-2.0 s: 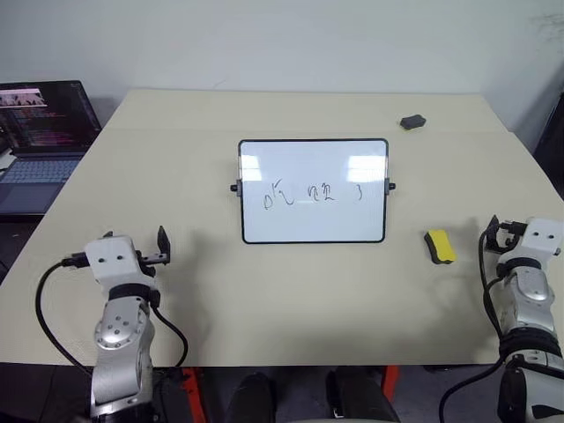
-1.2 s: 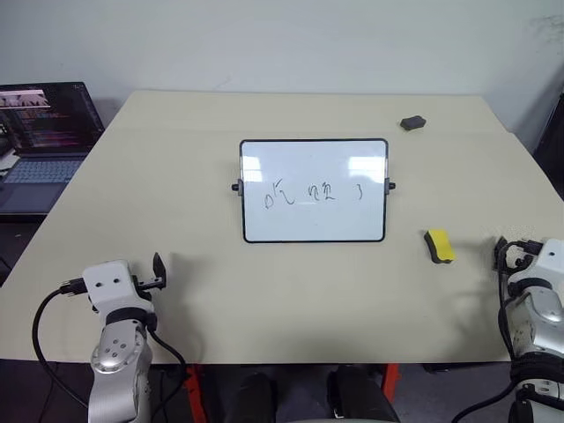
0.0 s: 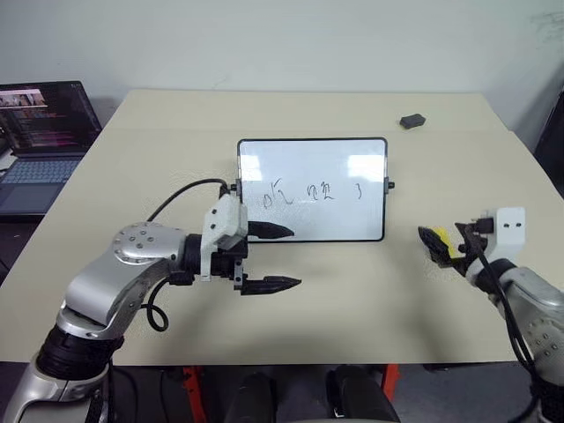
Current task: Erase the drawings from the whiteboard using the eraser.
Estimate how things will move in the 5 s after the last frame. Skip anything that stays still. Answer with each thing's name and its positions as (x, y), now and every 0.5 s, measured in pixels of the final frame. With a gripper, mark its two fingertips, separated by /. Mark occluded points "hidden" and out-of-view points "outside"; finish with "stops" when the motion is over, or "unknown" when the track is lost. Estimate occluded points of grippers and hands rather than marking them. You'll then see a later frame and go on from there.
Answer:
yellow and black eraser: (440, 246) (441, 246) (442, 246) (448, 229) (454, 211) (397, 171) (365, 176) (353, 200) (345, 212) (394, 191) (381, 210)
left gripper: (294, 234)/(302, 281) (300, 232)/(308, 278) (299, 235)/(307, 281) (293, 224)/(307, 264) (286, 212)/(308, 248) (285, 215)/(308, 249) (285, 214)/(307, 247) (285, 211)/(307, 243) (283, 211)/(305, 241) (254, 206)/(285, 227) (237, 213)/(270, 233)
right gripper: (418, 226)/(455, 223) (420, 232)/(455, 227) (420, 231)/(452, 227) (428, 216)/(457, 214) (436, 201)/(462, 200) (380, 161)/(405, 158) (350, 169)/(373, 164) (338, 195)/(360, 188) (328, 208)/(350, 199) (375, 184)/(397, 176) (360, 203)/(380, 192)

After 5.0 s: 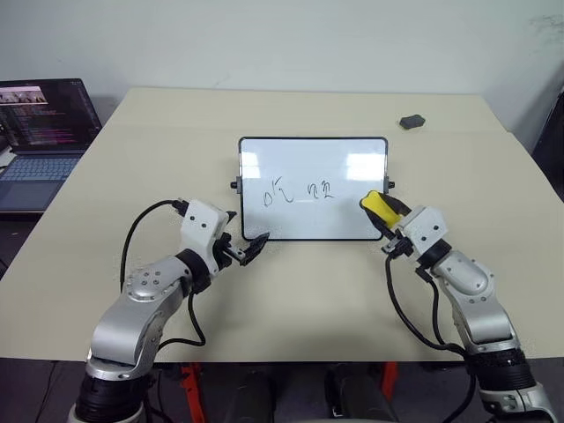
yellow and black eraser: (381, 210) (341, 164) (335, 164) (329, 165) (335, 172) (354, 199) (373, 226) (373, 241) (321, 190) (288, 174) (273, 180)
left gripper: (237, 213)/(270, 233) (236, 213)/(270, 233) (237, 211)/(270, 231) (237, 210)/(271, 230) (237, 214)/(271, 234) (235, 224)/(268, 243) (234, 233)/(266, 252) (228, 228)/(261, 246) (219, 216)/(252, 234) (223, 216)/(253, 236) (225, 217)/(254, 239)
right gripper: (360, 203)/(380, 192) (323, 158)/(341, 146) (316, 159)/(334, 147) (310, 161)/(326, 148) (316, 169)/(332, 155) (334, 194)/(352, 182) (352, 219)/(372, 210) (353, 234)/(373, 226) (302, 185)/(320, 173) (272, 173)/(285, 160) (259, 182)/(269, 167)

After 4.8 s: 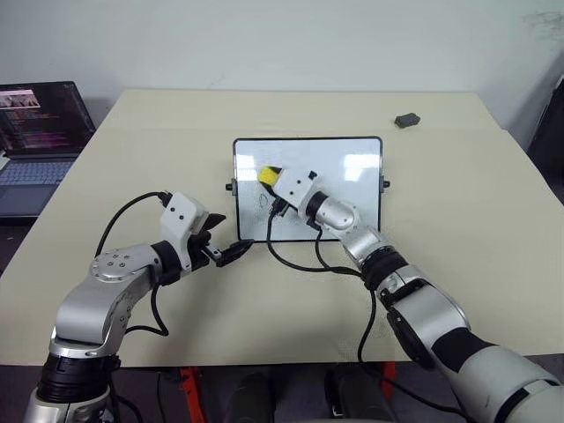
yellow and black eraser: (273, 180) (274, 181) (277, 168) (269, 199) (278, 182) (285, 183) (290, 202) (367, 192) (426, 227) (436, 238) (436, 238)
left gripper: (227, 217)/(255, 240) (224, 217)/(252, 239) (223, 219)/(251, 241) (224, 219)/(252, 241) (225, 219)/(253, 242) (229, 221)/(256, 245) (235, 221)/(261, 246) (247, 225)/(272, 252) (302, 235)/(316, 276) (321, 239)/(331, 283) (324, 241)/(334, 285)
right gripper: (259, 181)/(270, 167) (258, 183)/(268, 168) (263, 170)/(274, 155) (255, 202)/(263, 187) (264, 183)/(273, 168) (271, 185)/(280, 169) (274, 204)/(284, 189) (348, 186)/(367, 175) (411, 218)/(434, 215) (421, 227)/(446, 224) (424, 227)/(450, 223)

